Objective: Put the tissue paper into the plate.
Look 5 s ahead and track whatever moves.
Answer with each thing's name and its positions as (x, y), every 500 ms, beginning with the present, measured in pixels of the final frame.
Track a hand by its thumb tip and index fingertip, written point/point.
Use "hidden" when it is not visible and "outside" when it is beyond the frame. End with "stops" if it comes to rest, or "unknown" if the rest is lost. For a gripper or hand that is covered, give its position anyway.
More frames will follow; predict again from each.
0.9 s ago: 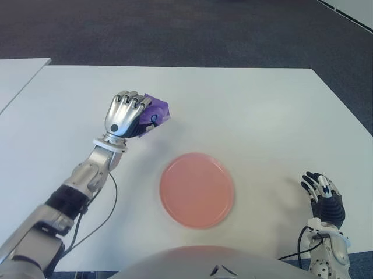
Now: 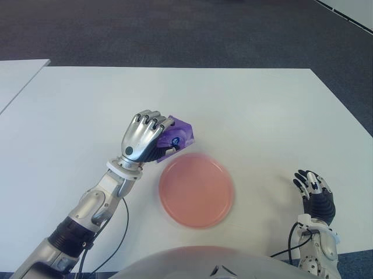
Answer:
purple tissue pack: (171, 138) (180, 144) (187, 166) (189, 196) (185, 206) stops
left robot hand: (178, 148)/(173, 124) (187, 154)/(183, 128) (195, 170)/(191, 142) (203, 188)/(200, 156) (207, 196)/(204, 164) (210, 197)/(207, 165) (210, 190)/(207, 159) (206, 182)/(201, 138) (185, 154)/(171, 112) (141, 131)/(121, 109) (122, 133)/(104, 120)
right robot hand: (309, 173)/(300, 170) (295, 170)/(288, 165) (286, 167)/(285, 163) (276, 166)/(279, 161) (273, 168)/(276, 161) (274, 169)/(277, 162) (274, 168)/(278, 163) (274, 167)/(277, 163) (272, 168)/(275, 163) (269, 169)/(272, 162) (267, 170)/(270, 162)

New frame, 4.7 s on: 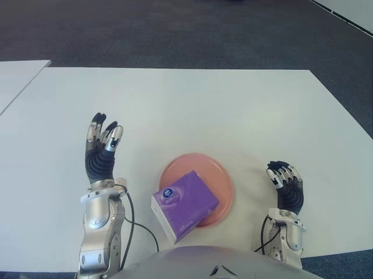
left robot hand: (120, 127)/(99, 113) (123, 137)/(107, 124) (126, 146)/(116, 134) (134, 151)/(125, 142) (140, 156)/(132, 146) (143, 160)/(134, 149) (146, 165)/(137, 152) stops
right robot hand: (268, 170)/(271, 162) (267, 170)/(270, 162) (265, 170)/(268, 162) (264, 171)/(266, 161) (266, 175)/(265, 159) (273, 180)/(268, 157) (280, 185)/(272, 154) (277, 179)/(271, 148) (273, 170)/(270, 141) (265, 162)/(267, 140) (261, 159)/(265, 143)

